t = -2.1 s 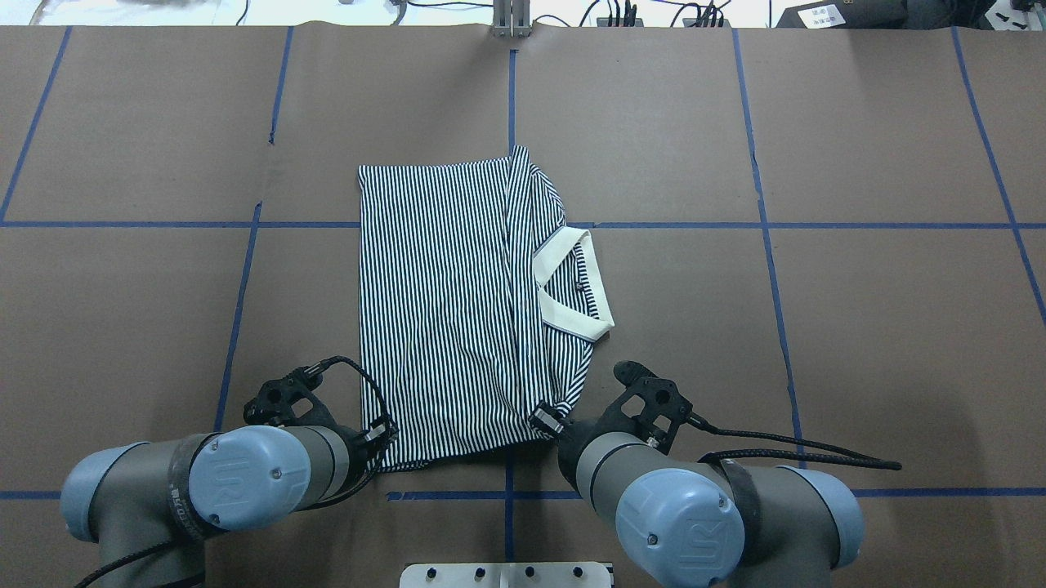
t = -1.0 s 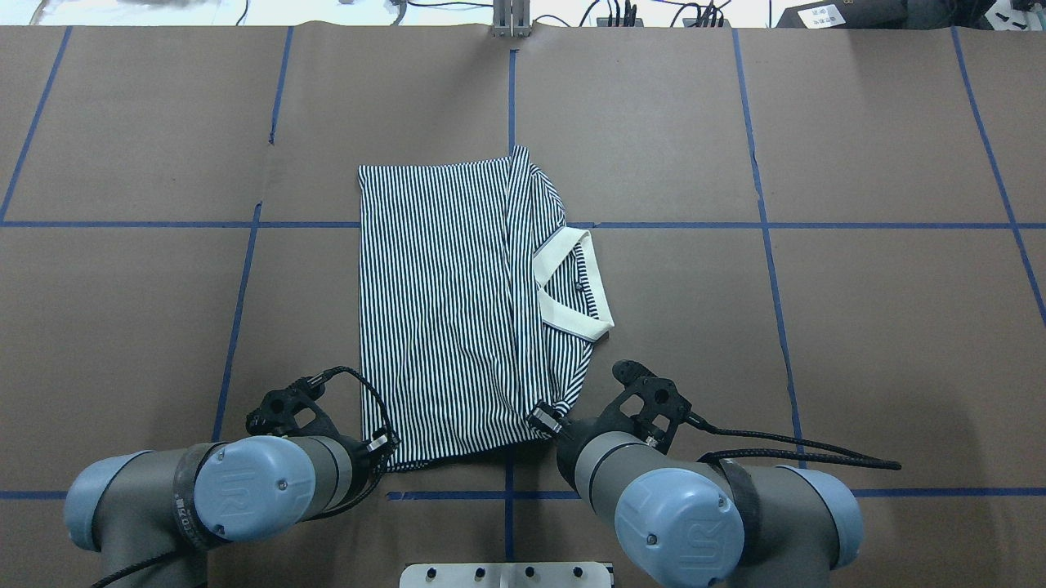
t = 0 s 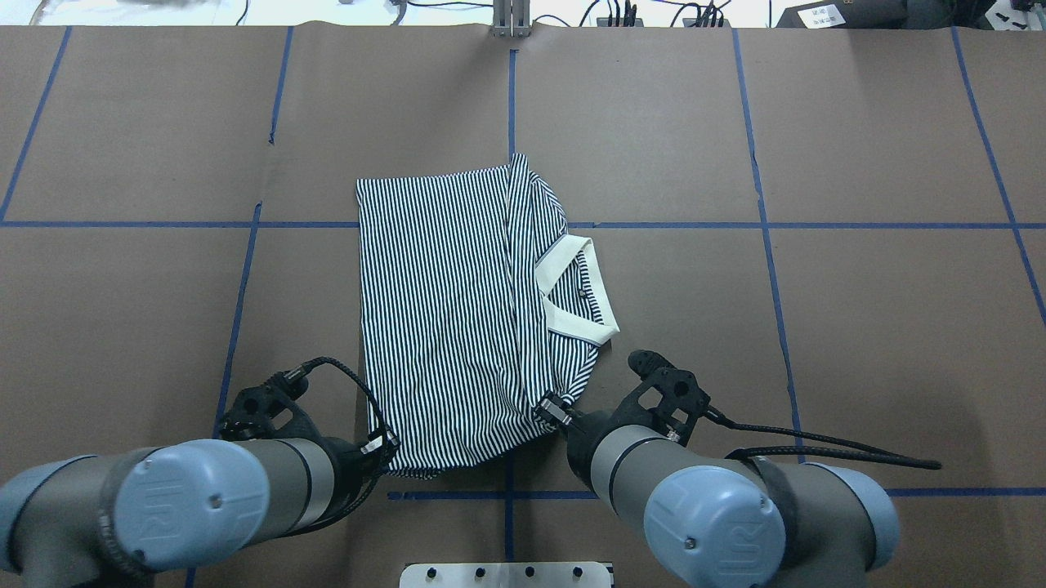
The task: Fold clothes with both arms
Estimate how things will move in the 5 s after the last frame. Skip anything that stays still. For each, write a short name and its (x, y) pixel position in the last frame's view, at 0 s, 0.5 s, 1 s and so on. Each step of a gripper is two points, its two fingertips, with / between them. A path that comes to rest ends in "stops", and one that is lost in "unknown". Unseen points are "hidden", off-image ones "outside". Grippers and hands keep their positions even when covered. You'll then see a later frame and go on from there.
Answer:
striped shirt with white collar: (471, 317) (469, 310) (466, 278) stops
robot's left gripper: (381, 464)/(382, 463) (372, 395)/(373, 394) (356, 297)/(357, 296) (350, 217)/(352, 216) (325, 168)/(348, 155) (324, 156)/(347, 142) (281, 164)/(297, 156) (283, 161)/(283, 161) stops
robot's right gripper: (556, 415)/(556, 415) (557, 349)/(557, 350) (536, 254)/(536, 254) (516, 201)/(521, 204) (503, 126)/(537, 148) (534, 98)/(583, 133) (621, 111)/(673, 144) (574, 228)/(630, 262) (566, 290)/(578, 298) (558, 277)/(558, 277) (558, 264)/(558, 264)

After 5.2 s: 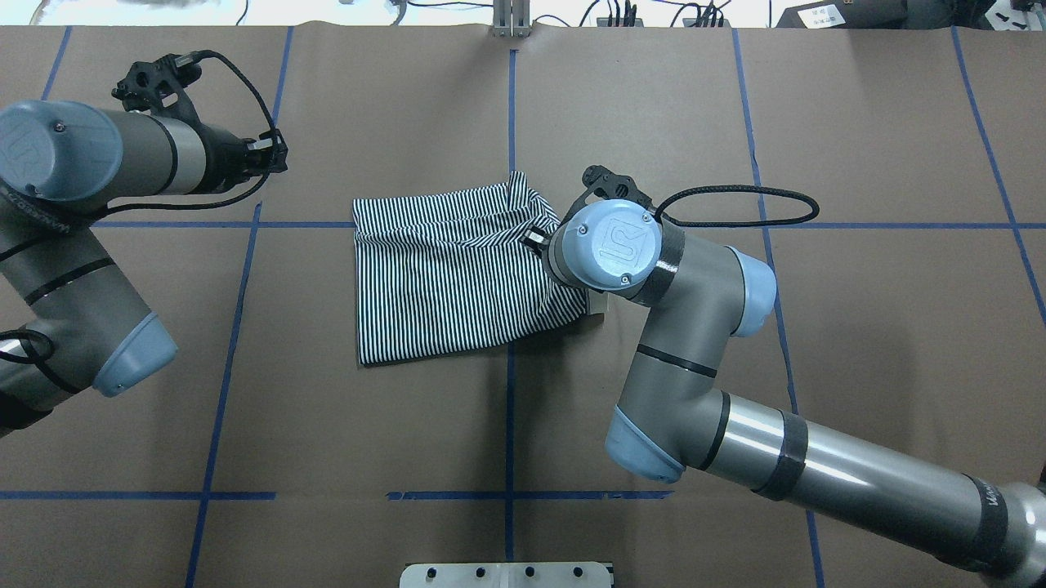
striped shirt with white collar: (466, 273) (466, 273) (466, 273) (466, 273) (466, 273) (466, 273) (466, 273) (466, 273) (466, 273) (475, 272) (496, 271)
robot's left gripper: (283, 164)/(284, 164) (284, 163)/(284, 163) (285, 163)/(285, 162) (285, 164)/(285, 163) (284, 164)/(285, 164) (283, 165)/(283, 165) (282, 165)/(283, 165) (282, 165)/(282, 165) (282, 165)/(282, 165) (279, 166)/(280, 166) (263, 171)/(264, 171)
robot's right gripper: (553, 261)/(553, 261) (542, 251)/(542, 251) (570, 287)/(570, 287) (574, 291)/(574, 291) (571, 279)/(571, 279) (571, 279)/(571, 279) (566, 278)/(566, 278) (568, 279)/(568, 279) (571, 281)/(571, 281) (574, 283)/(575, 283) (582, 246)/(625, 269)

